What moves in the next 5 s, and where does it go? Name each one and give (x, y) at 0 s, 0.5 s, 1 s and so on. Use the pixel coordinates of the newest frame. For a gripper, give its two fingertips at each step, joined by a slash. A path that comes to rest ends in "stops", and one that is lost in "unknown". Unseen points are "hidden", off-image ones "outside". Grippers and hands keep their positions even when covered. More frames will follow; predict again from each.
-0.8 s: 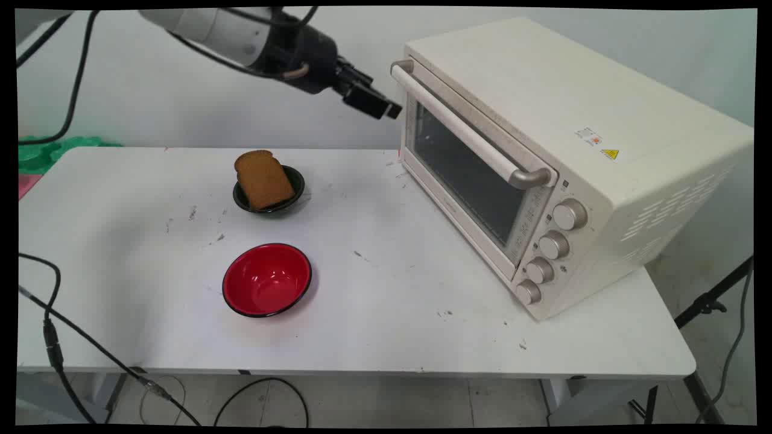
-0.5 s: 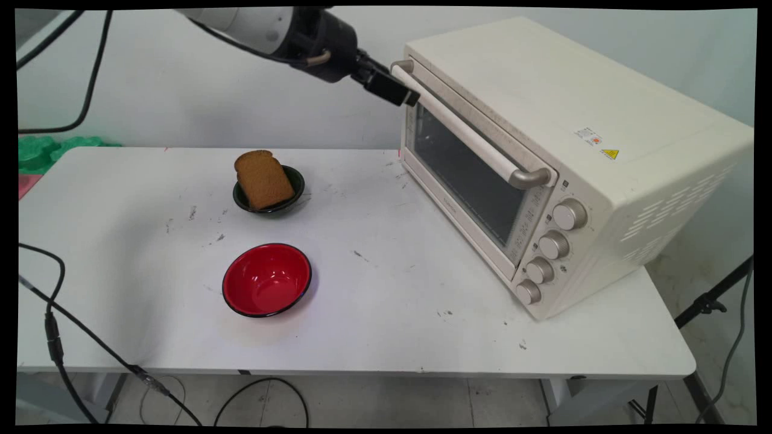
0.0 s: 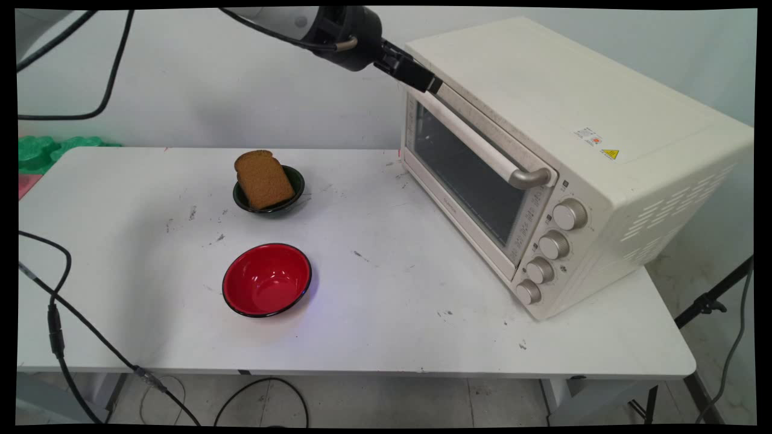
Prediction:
toaster oven glass door with handle: (469, 164) (469, 164) (469, 164) (469, 164) (469, 164) (469, 164) (467, 166) (464, 168) (456, 173) (448, 179) (440, 185)
black robot gripper: (440, 86)/(427, 88) (444, 84)/(432, 86) (448, 82)/(436, 83) (452, 84)/(441, 85) (454, 93)/(445, 95) (455, 100)/(447, 103) (451, 106)/(443, 109) (447, 113)/(438, 116) (434, 123)/(424, 127) (422, 134)/(409, 140) (411, 148)/(395, 156)

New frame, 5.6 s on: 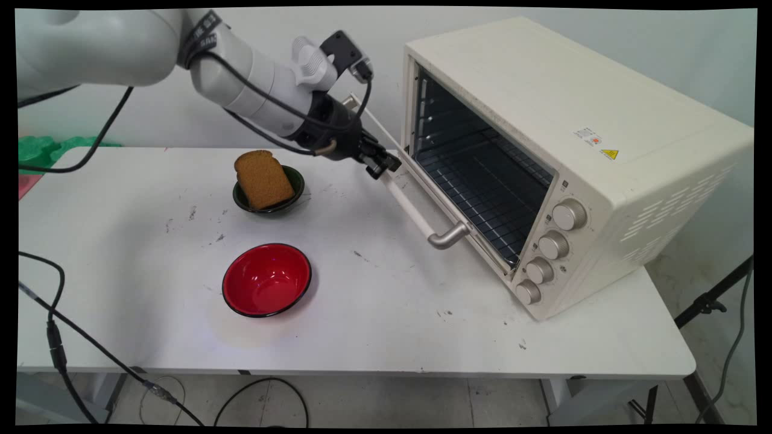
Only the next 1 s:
toaster oven glass door with handle: (429, 192) (421, 198) (414, 207)
black robot gripper: (398, 165)/(378, 175) (387, 180)/(363, 192) (374, 193)/(348, 208)

